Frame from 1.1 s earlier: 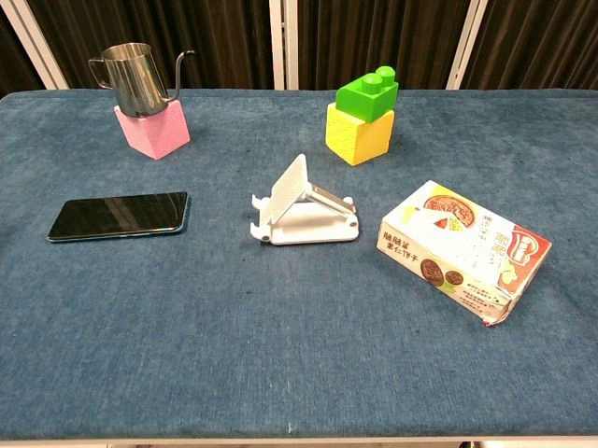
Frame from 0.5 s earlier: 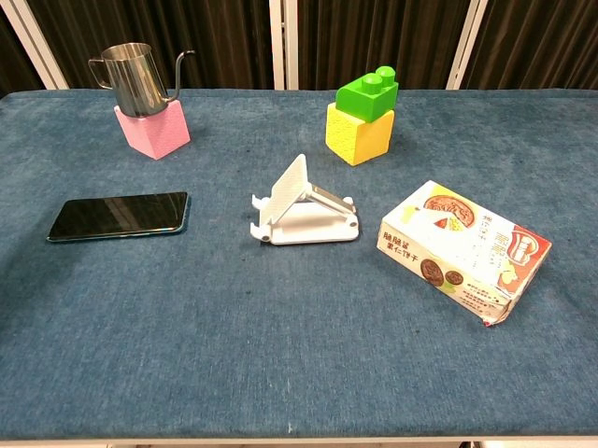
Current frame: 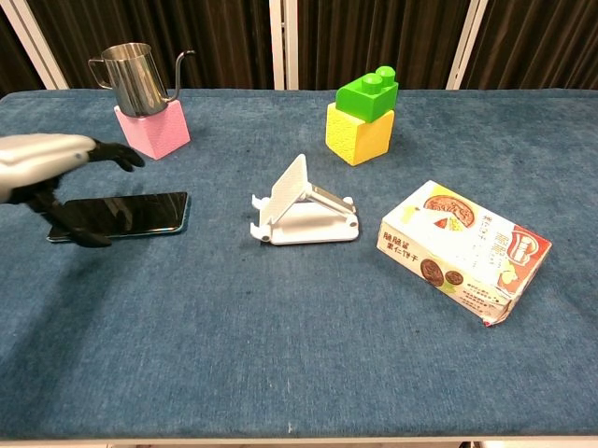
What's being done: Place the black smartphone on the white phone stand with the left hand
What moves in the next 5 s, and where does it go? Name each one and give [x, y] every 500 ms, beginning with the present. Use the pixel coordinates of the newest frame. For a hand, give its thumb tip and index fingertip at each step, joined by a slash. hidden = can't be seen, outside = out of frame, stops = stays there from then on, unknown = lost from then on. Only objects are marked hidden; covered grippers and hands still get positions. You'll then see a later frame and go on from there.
black smartphone: [121, 217] [121, 217] [122, 216] [126, 212] [154, 185] [198, 147] [272, 133] [294, 145] [298, 157] [301, 163] [303, 168]
five-fingered robot hand: [108, 244]/[143, 164] [135, 243]/[155, 182] [143, 242]/[154, 191] [147, 234]/[157, 187] [169, 205]/[183, 156] [207, 161]/[222, 112] [288, 138]/[288, 97] [313, 153]/[306, 105] [317, 167]/[309, 118] [321, 174]/[313, 119] [323, 184]/[310, 105]

